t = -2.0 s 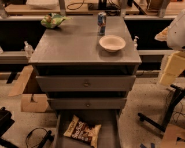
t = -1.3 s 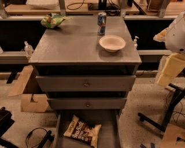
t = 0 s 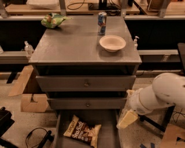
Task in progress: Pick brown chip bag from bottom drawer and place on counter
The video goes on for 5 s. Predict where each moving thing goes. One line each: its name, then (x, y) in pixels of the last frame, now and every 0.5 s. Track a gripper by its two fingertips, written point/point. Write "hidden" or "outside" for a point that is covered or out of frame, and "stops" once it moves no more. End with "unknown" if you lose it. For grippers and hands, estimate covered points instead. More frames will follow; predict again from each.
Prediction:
robot gripper with yellow fingers: (127, 91)/(119, 127) (125, 93)/(115, 127) (123, 94)/(111, 126) (120, 100)/(108, 131) (115, 110)/(103, 139) (111, 114)/(100, 142) (110, 114)/(98, 142) (105, 115)/(95, 140) (100, 117)/(91, 140) (96, 118)/(87, 140) (95, 118)/(86, 141)

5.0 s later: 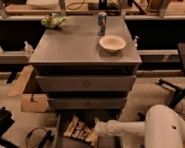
brown chip bag: (83, 132) (83, 132) (83, 132) (83, 132) (82, 132) (82, 132) (82, 132) (84, 131) (85, 130) (85, 127) (83, 121)
robot gripper with yellow fingers: (95, 118)/(86, 141) (91, 119)/(83, 142) (88, 120)/(81, 143) (84, 124)/(80, 139) (83, 126)/(79, 137) (82, 127)/(80, 136) (82, 127)/(80, 136) (84, 127)/(82, 133) (85, 126)/(83, 132) (85, 123)/(83, 129) (83, 117)/(82, 123)

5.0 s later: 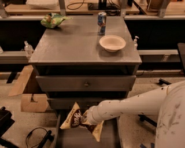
brown chip bag: (83, 121) (83, 120) (84, 114) (85, 106) (89, 96) (92, 85) (98, 72) (98, 41) (90, 12) (81, 3) (75, 0)
robot gripper with yellow fingers: (83, 117)/(82, 123) (83, 116)/(82, 122) (84, 110)/(83, 116) (86, 100)/(85, 106) (89, 89)/(88, 96) (93, 79)/(91, 85) (98, 64)/(96, 72) (99, 34)/(97, 41) (90, 3)/(88, 11) (81, 1)/(79, 3) (75, 0)/(74, 0)

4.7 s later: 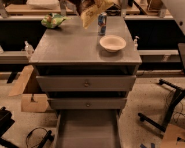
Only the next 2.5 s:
brown chip bag: (77, 0) (74, 0) (70, 4) (65, 13) (60, 22) (60, 23)
robot gripper with yellow fingers: (77, 0)/(76, 0) (74, 0)/(73, 0) (70, 0)/(68, 3) (65, 5)/(63, 11) (62, 14)/(60, 20) (61, 14)/(59, 21)

